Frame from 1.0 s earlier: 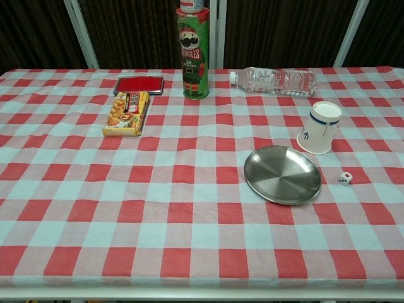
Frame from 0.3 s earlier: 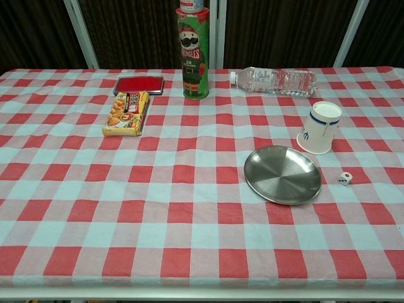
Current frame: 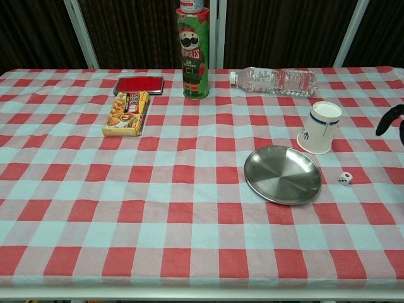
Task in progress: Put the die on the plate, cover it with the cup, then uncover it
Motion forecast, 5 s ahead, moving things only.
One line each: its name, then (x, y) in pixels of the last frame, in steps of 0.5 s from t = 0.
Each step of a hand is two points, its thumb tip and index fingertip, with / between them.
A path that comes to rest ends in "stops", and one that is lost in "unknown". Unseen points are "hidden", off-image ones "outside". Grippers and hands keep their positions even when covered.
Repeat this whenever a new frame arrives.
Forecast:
white die: (345, 179) (345, 179) (345, 179) (326, 168) (289, 172) (278, 175) (278, 175) (278, 175) (278, 175) hidden hidden
white paper cup: (319, 128) (319, 128) (319, 128) (319, 128) (319, 128) (319, 128) (319, 128) (317, 125) (301, 123) (278, 159) (280, 148)
robot hand: (403, 146)/(378, 134) (359, 182)/(340, 166) (350, 184)/(334, 172) (330, 174)/(320, 164) (307, 156)/(295, 137) (331, 118)/(314, 79) (344, 135)/(331, 100) (322, 132)/(312, 104) (308, 128)/(297, 99) (287, 165)/(271, 136) (287, 153)/(274, 125)

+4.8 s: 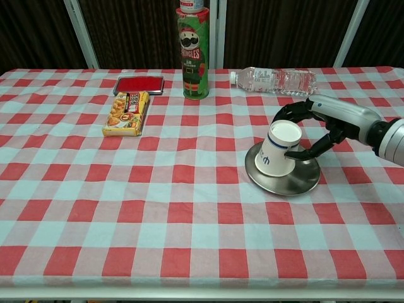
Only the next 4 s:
white paper cup: (278, 149) (283, 146) (284, 148) (283, 149) (282, 146) (282, 147) (285, 137) (312, 115) (312, 122)
robot hand: (286, 154)/(272, 126) (290, 151)/(276, 123) (292, 153)/(276, 126) (291, 154)/(276, 126) (290, 151)/(275, 124) (290, 152)/(275, 125) (293, 142)/(279, 113) (319, 120)/(306, 93) (352, 104)/(341, 69)

